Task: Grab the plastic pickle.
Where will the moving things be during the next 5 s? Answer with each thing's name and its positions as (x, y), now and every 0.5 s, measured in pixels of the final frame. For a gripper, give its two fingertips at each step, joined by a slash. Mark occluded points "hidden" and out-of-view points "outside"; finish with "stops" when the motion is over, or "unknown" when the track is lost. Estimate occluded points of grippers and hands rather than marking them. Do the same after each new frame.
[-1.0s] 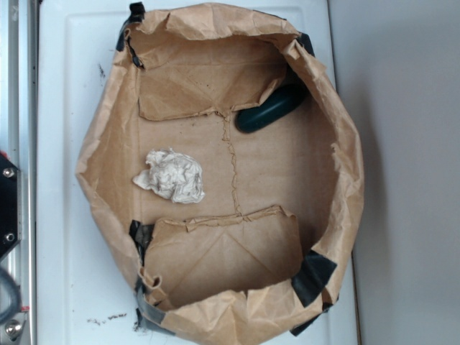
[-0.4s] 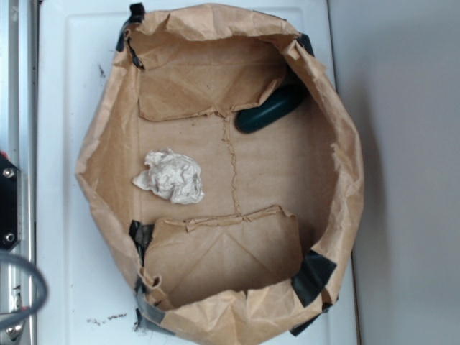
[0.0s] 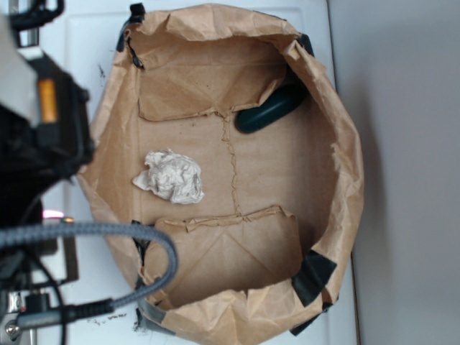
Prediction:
dark green plastic pickle: (271, 109) (271, 109) (271, 109) (271, 109) (271, 109) (271, 109) (276, 113) (288, 121) (290, 125) (284, 121) (273, 120)
black robot gripper: (47, 212)/(36, 147) (101, 194)/(87, 129) (194, 133)/(176, 75) (239, 121)/(221, 66) (257, 121)/(239, 66) (277, 135)/(257, 82) (289, 149)/(268, 96) (296, 152)/(273, 103) (295, 147)/(274, 105) (290, 135)/(278, 108) (280, 133)/(268, 106)

